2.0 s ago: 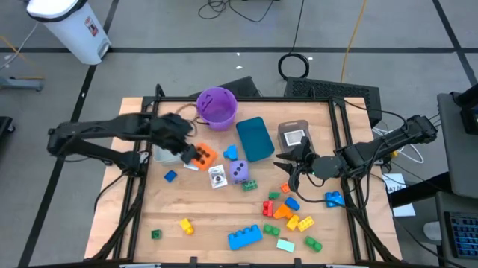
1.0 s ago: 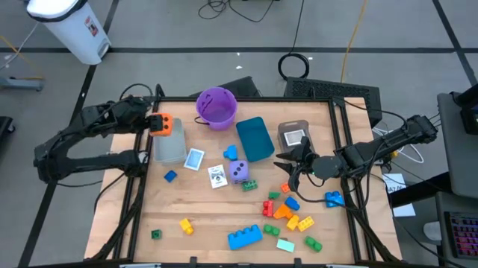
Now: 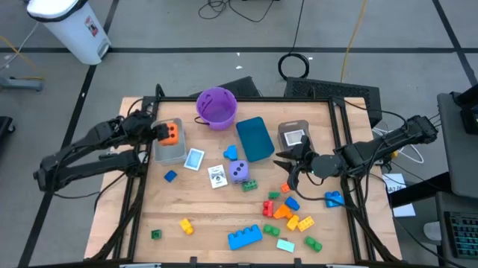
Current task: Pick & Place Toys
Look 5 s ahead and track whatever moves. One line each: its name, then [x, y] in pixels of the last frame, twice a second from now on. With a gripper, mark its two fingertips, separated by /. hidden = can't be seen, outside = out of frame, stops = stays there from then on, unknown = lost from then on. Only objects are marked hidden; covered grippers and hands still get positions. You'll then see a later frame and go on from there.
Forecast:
robot's left gripper: [160, 135]/[168, 133] [165, 137]/[172, 135] [164, 137]/[171, 134] [162, 135]/[168, 132] [163, 132]/[170, 128] [162, 132]/[171, 127] [160, 129]/[170, 124] [159, 115]/[170, 113] [182, 125]/[188, 127] [193, 141]/[198, 145] [188, 173]/[196, 178]
robot's right gripper: [273, 161]/[276, 155] [273, 160]/[276, 155] [273, 160]/[276, 154] [273, 153]/[275, 149] [273, 153]/[275, 148] [272, 152]/[275, 147] [272, 151]/[275, 146] [272, 147]/[275, 143] [269, 139]/[272, 135] [268, 143]/[271, 138] [268, 151]/[270, 146]

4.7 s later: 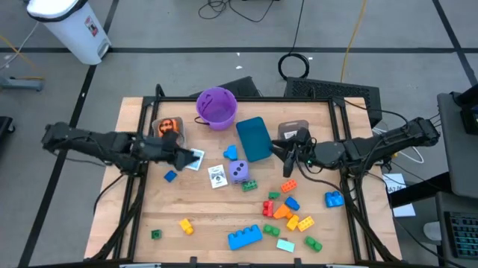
small dark blue block: [170, 176] [170, 176] hidden hidden hidden hidden hidden hidden hidden [212, 173] [229, 166]
robot's left gripper: [195, 154]/[200, 159] [177, 178]/[186, 184] [163, 171]/[173, 179] [161, 168]/[172, 177] [162, 168]/[173, 176] [163, 171]/[173, 179] [163, 175]/[173, 182] [166, 178]/[175, 184] [178, 182]/[183, 186] [214, 174]/[217, 178] [232, 169]/[233, 175]
robot's right gripper: [268, 147]/[271, 142] [267, 157]/[269, 151] [267, 152]/[269, 147] [267, 149]/[269, 144] [267, 149]/[269, 144] [267, 149]/[269, 144] [267, 149]/[269, 144] [267, 149]/[269, 144] [267, 149]/[269, 144] [265, 148]/[265, 143] [252, 164]/[251, 155]

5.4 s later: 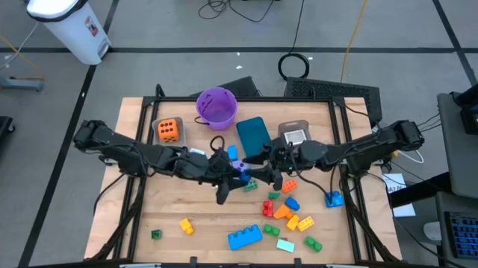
small dark blue block: [245, 176] [248, 167] [250, 165] [253, 158] [258, 148] hidden hidden hidden hidden [246, 132] [246, 132]
robot's left gripper: [246, 175]/[248, 182] [248, 168]/[250, 175] [250, 165]/[252, 173] [251, 166]/[252, 174] [248, 156]/[249, 166] [224, 126]/[222, 137] [199, 109]/[198, 123] [195, 107]/[196, 121] [199, 115]/[199, 127] [206, 126]/[206, 138] [206, 137]/[206, 149]
robot's right gripper: [245, 172]/[242, 161] [245, 174]/[242, 163] [244, 170]/[243, 163] [244, 170]/[243, 163] [252, 152]/[251, 145] [249, 147]/[250, 141] [245, 126]/[248, 121] [247, 127]/[251, 123] [249, 130]/[253, 126] [247, 127]/[254, 122] [233, 111]/[240, 107]

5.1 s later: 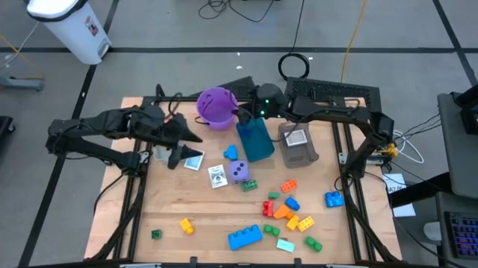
yellow toy brick: [187, 226] [187, 226] [187, 226] [187, 226] [187, 226] [190, 230] [194, 234] [195, 234] [195, 235] [196, 237] [198, 239]
robot's left gripper: [202, 142]/[203, 154] [181, 173]/[182, 184] [172, 199]/[175, 209] [180, 211]/[185, 217] [183, 221]/[188, 227] [186, 227]/[190, 231] [192, 231]/[192, 231] [193, 227]/[195, 229] [192, 226]/[195, 231] [196, 232]/[198, 236] [197, 239]/[199, 242]
robot's right gripper: [232, 111]/[237, 107] [224, 139]/[228, 132] [226, 161]/[230, 153] [234, 209]/[234, 200] [254, 239]/[253, 229] [253, 237]/[253, 227] stops

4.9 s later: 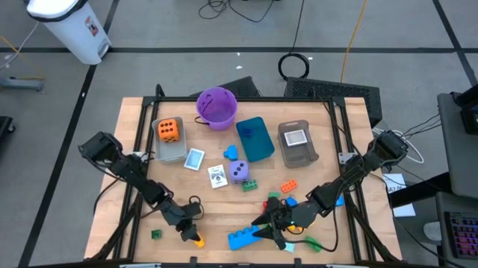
yellow toy brick: [197, 239] [202, 240] [231, 225] [257, 200] [262, 191] [264, 187] stops
robot's left gripper: [198, 238]/[199, 242] [203, 242]/[203, 243] [233, 231]/[232, 231] [256, 204]/[256, 204] [260, 194]/[260, 194] [261, 189]/[261, 189] stops
robot's right gripper: [252, 235]/[252, 225] [252, 235]/[251, 225] [252, 216]/[247, 203] [252, 206]/[254, 192] [256, 195]/[260, 182] [258, 193]/[262, 180] stops

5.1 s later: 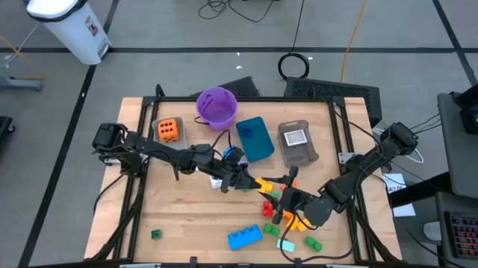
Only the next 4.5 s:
yellow toy brick: [264, 185] [264, 186] [263, 186] [263, 185] [263, 168] [263, 151] [259, 132] [254, 117] [254, 126] [256, 123]
robot's left gripper: [261, 187]/[261, 187] [261, 187]/[261, 188] [261, 188]/[260, 190] [260, 185]/[256, 187] [256, 173]/[252, 175] [243, 135]/[238, 137] [205, 92]/[197, 98] [190, 97]/[182, 105] [205, 117]/[200, 124] [208, 114]/[205, 122]
robot's right gripper: [258, 190]/[262, 178] [258, 188]/[261, 180] [258, 188]/[261, 180] [258, 187]/[261, 179] [259, 175]/[263, 167] [259, 156]/[264, 148] [256, 127]/[260, 120] [251, 123]/[255, 118] [253, 131]/[257, 127] [257, 129]/[259, 124]

